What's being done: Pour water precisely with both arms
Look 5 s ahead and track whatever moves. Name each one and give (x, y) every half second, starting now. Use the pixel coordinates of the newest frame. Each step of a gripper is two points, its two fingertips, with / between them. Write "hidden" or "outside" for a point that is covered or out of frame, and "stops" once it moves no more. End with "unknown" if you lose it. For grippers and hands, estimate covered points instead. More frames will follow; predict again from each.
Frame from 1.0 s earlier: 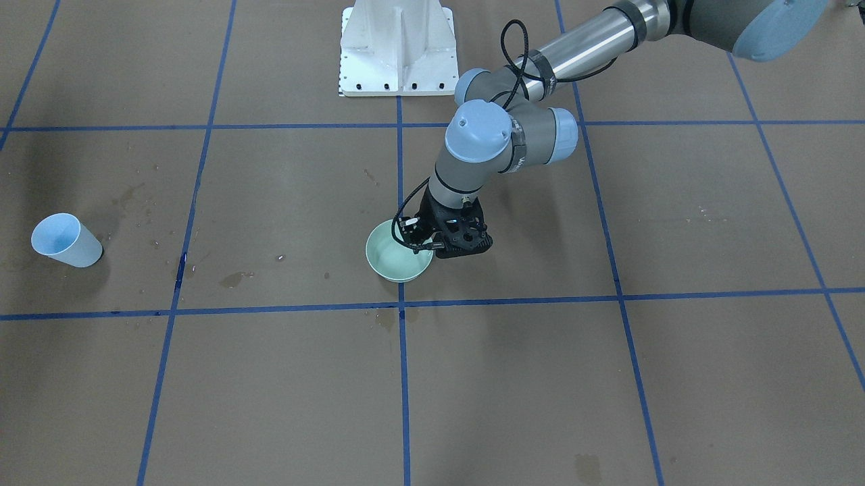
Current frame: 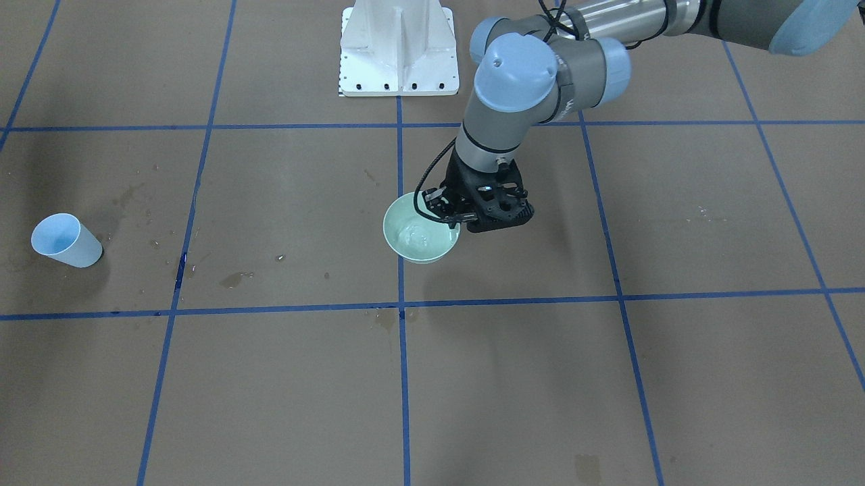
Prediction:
pale green bowl: (420, 228) (545, 223) (629, 218) (664, 212) (677, 207) (689, 202) (678, 201) (669, 200) stops
robot's left gripper: (454, 223)/(453, 224) (573, 222)/(572, 222) (660, 218)/(659, 218) (699, 208)/(698, 208) (711, 205)/(710, 205) (707, 201)/(706, 201) (692, 198)/(691, 198) (688, 196)/(687, 197) (688, 197)/(687, 197) (699, 197)/(682, 199) (711, 184)/(672, 186)

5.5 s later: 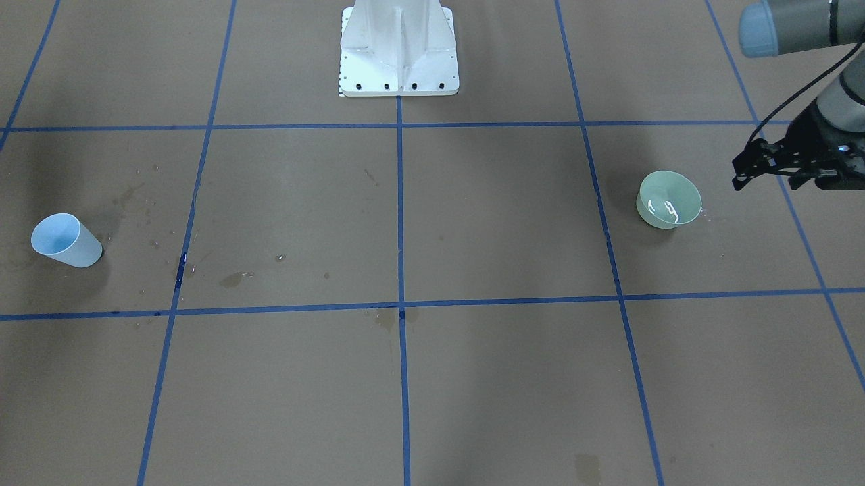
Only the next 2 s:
robot's left gripper: (787, 186)/(735, 186) outside outside stops

